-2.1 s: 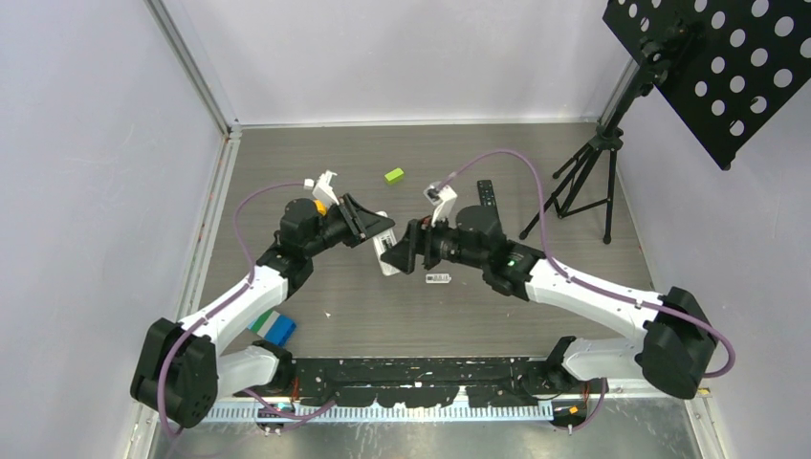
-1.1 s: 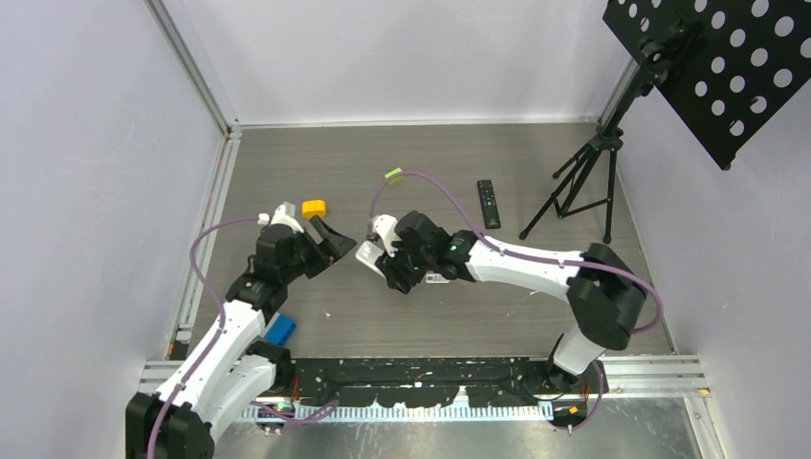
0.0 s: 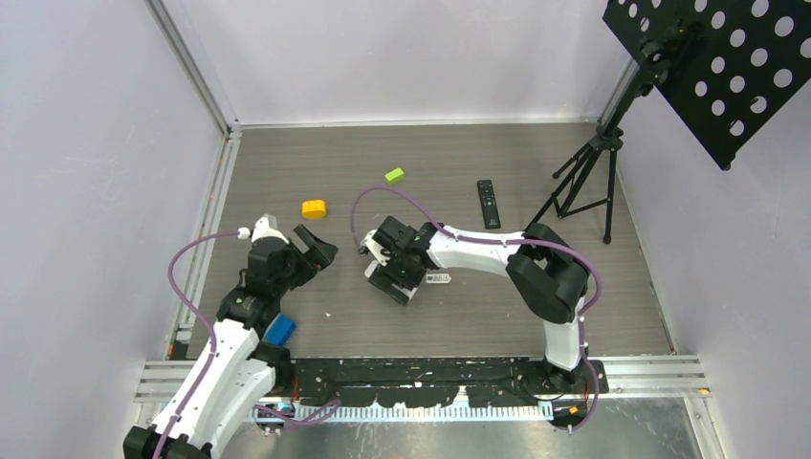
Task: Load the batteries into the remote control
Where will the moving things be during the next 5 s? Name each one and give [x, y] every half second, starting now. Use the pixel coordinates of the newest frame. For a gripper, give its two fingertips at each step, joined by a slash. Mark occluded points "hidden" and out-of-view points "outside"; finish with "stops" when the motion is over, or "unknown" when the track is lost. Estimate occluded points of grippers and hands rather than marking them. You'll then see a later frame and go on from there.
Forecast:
small white battery cover: [437, 278] [437, 278] [436, 276] [435, 274] [436, 268] [438, 268] [437, 266] [440, 259] [442, 254] [422, 256] [403, 262]
robot's left gripper: [310, 265]/[334, 247] [319, 260]/[342, 245] [327, 266]/[350, 251] [329, 264]/[352, 250] [332, 265]/[354, 251] [345, 264]/[362, 253] [352, 261]/[366, 253] [358, 270]/[367, 264] [354, 268]/[366, 261] [360, 259]/[380, 251] [386, 264]/[397, 256]
robot's right gripper: [400, 299]/[415, 272] [431, 261]/[450, 256] [441, 277]/[456, 277] [443, 274]/[449, 274] [446, 272]/[446, 272] [442, 275]/[459, 279] [438, 273]/[446, 277] [442, 269]/[445, 271] [449, 268]/[449, 268] [426, 263]/[426, 263] [410, 275]/[410, 275]

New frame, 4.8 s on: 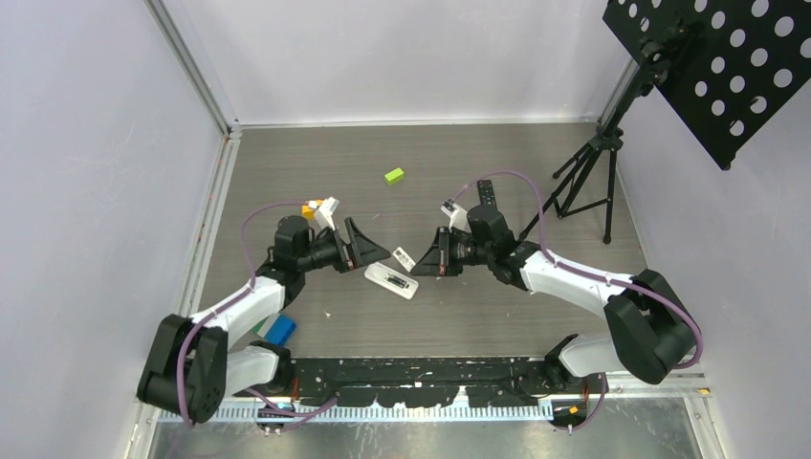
small white battery cover: [404, 259] [402, 266] [403, 258] [400, 243] [399, 239] [399, 244] [400, 261] [407, 305] [411, 300] [405, 293] [397, 278]
robot's left gripper: [375, 259]/[390, 253] [399, 262]/[403, 258] [401, 255]/[401, 254] [397, 236]/[397, 235] [396, 234]/[396, 233] [396, 235]/[396, 235] [362, 252]/[382, 240] [344, 274]/[370, 263] [349, 276]/[367, 268] [353, 279]/[367, 273] [356, 279]/[369, 273]
robot's right gripper: [413, 272]/[413, 272] [409, 277]/[409, 277] [401, 268]/[413, 272] [403, 248]/[409, 255] [400, 242]/[402, 246] [400, 239]/[400, 239] [406, 259]/[406, 259] [411, 303]/[411, 303] [416, 294]/[417, 294] [407, 285]/[408, 286] [399, 274]/[400, 274]

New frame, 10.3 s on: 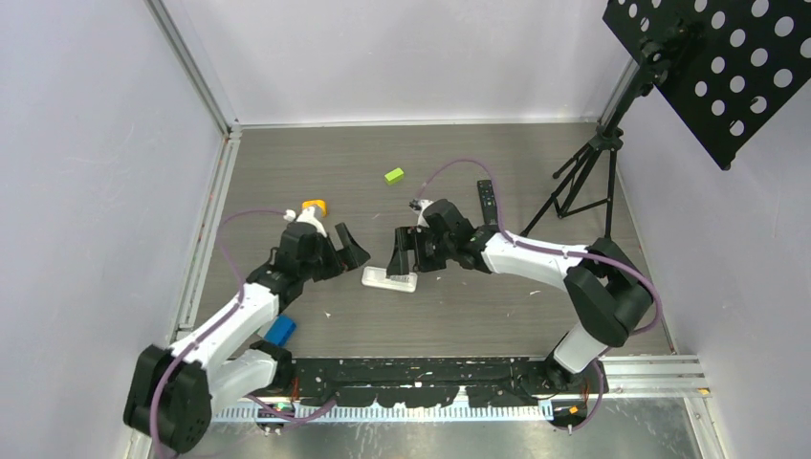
white remote control: [389, 279] [389, 273] [388, 265] [394, 251] [394, 250] [394, 250] [396, 248] [428, 235] [457, 224] stops
small white battery cover: [397, 279] [395, 274] [394, 269] [397, 257] hidden hidden hidden hidden [457, 231] stops
robot's left gripper: [339, 265]/[367, 254] [298, 263]/[331, 250] [294, 259]/[329, 248] [288, 258]/[324, 245] [285, 259]/[322, 246] [288, 260]/[324, 247] [289, 259]/[325, 247] [293, 260]/[329, 249] [293, 259]/[329, 249] [274, 254]/[312, 244] [248, 262]/[290, 254]
robot's right gripper: [389, 272]/[413, 269] [391, 288]/[412, 265] [388, 289]/[402, 266] [422, 235]/[426, 234] [418, 237]/[442, 233] [377, 255]/[407, 242] [390, 256]/[409, 249] [422, 239]/[441, 238] [444, 229]/[475, 231] [485, 216]/[522, 222] [541, 222]/[578, 225]

